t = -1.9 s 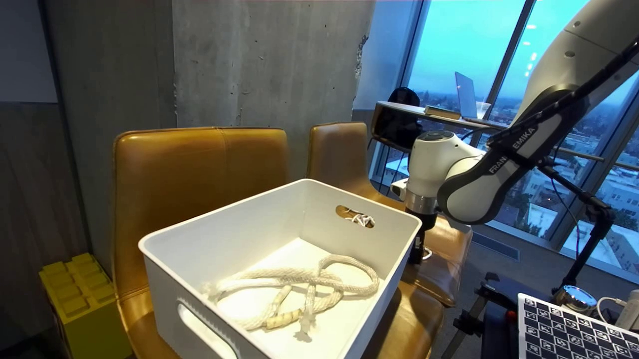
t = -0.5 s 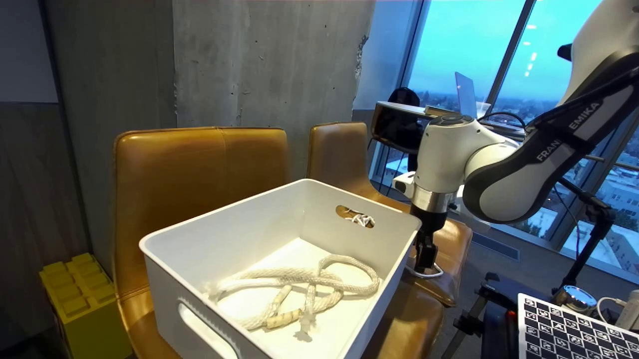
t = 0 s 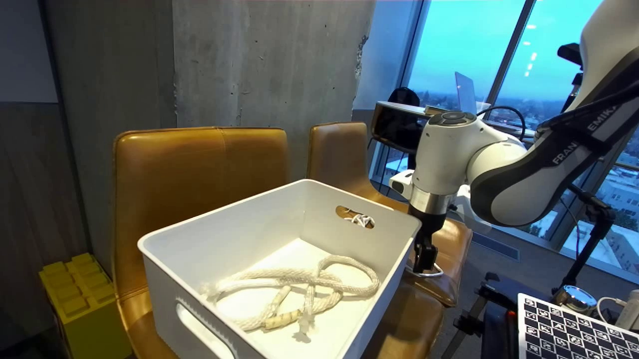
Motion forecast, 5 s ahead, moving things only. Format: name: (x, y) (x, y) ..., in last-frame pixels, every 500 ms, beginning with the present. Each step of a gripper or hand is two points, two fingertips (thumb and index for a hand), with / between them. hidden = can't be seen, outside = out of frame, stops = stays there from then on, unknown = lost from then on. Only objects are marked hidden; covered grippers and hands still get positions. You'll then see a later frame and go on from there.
short white rope: (419, 265) (419, 265) (419, 263) (422, 260) (423, 258) (423, 257) (423, 257) (423, 257) (424, 256) (425, 254) (424, 250)
gripper: (412, 242)/(417, 270) (420, 253)/(426, 281) (422, 261)/(426, 278) (429, 267)/(429, 267) (432, 264)/(432, 264) (431, 257)/(432, 266) (429, 246)/(432, 269) (427, 252)/(429, 276) (425, 257)/(426, 277) (425, 257)/(425, 263) (425, 258)/(425, 259)

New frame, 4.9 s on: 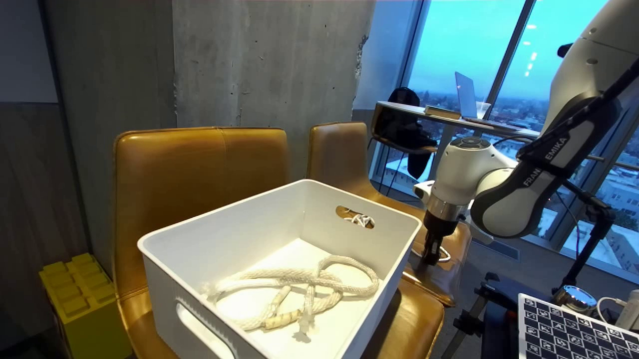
short white rope: (425, 252) (421, 243) (413, 211) (390, 155) (358, 102) (311, 238) (300, 270) stops
gripper: (425, 258)/(425, 259) (419, 246)/(419, 248) (413, 197)/(412, 198) (394, 142)/(394, 143) (362, 64)/(361, 65) (353, 104)/(348, 108) (388, 128)/(377, 137) (417, 171)/(407, 183) (410, 189)/(399, 201) (393, 193)/(381, 205) (378, 187)/(365, 198)

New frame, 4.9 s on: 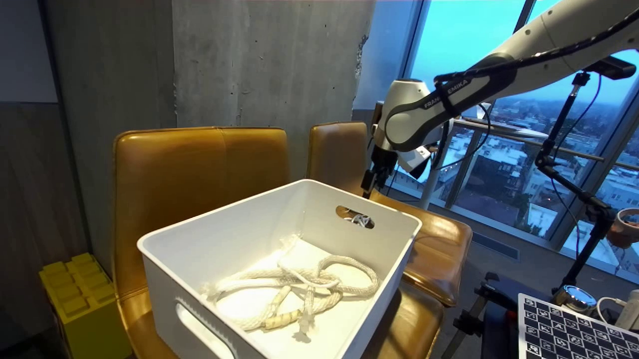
long thin white rope: hidden hidden hidden hidden hidden (352, 203) (346, 190) (340, 172) (348, 146) (374, 130) (383, 142)
human hand: (628, 220)/(610, 234) (624, 229)/(603, 241) (620, 234)/(601, 245) (629, 230)/(611, 238) outside outside outside outside outside outside outside
gripper: (380, 187)/(367, 198) (368, 192)/(354, 203) (362, 201)/(348, 212) (359, 207)/(350, 214) (355, 209)/(354, 210) (346, 187)/(346, 187) (331, 158)/(330, 159) (325, 120)/(325, 120) (337, 58)/(336, 58) outside outside

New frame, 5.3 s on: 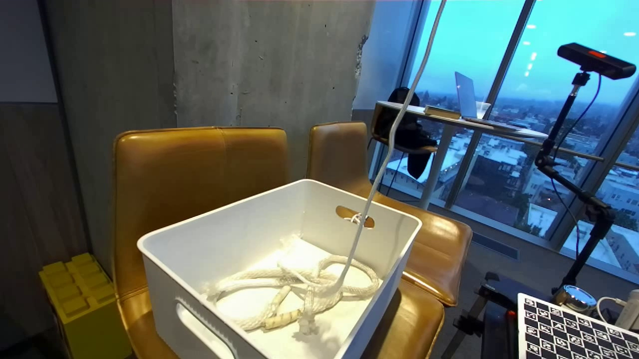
long thin white rope: (389, 150) (397, 170) (396, 192) (333, 227) (319, 255) (317, 281) stops
gripper: outside (427, 49)/(427, 49) (402, 64)/(401, 64) (364, 67)/(360, 66) (390, 114)/(381, 115) (416, 142)/(406, 146) (405, 173)/(393, 178) (393, 199)/(375, 203) (378, 209)/(357, 210) (374, 223)/(352, 224) (372, 224)/(359, 225)

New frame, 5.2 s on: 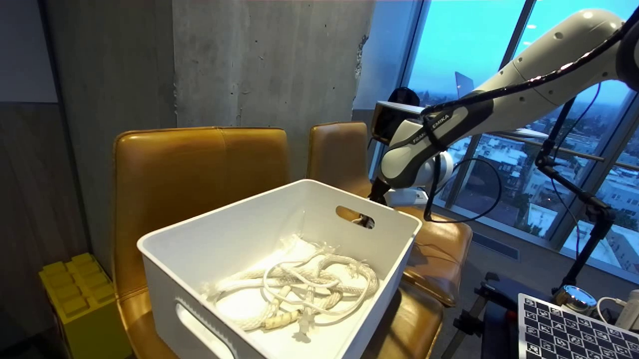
tangled white cord with green band: (359, 222) (359, 206) (350, 166) (339, 109) (321, 104) (318, 150) (328, 165) (329, 201) (325, 227) (303, 287) (301, 290)
gripper: (371, 223)/(364, 224) (368, 199)/(366, 199) (359, 140)/(357, 140) (348, 55)/(346, 54) outside outside (355, 42)/(352, 41) (351, 97)/(349, 97) (355, 132)/(353, 132) (367, 142)/(357, 142) (376, 131)/(354, 129)

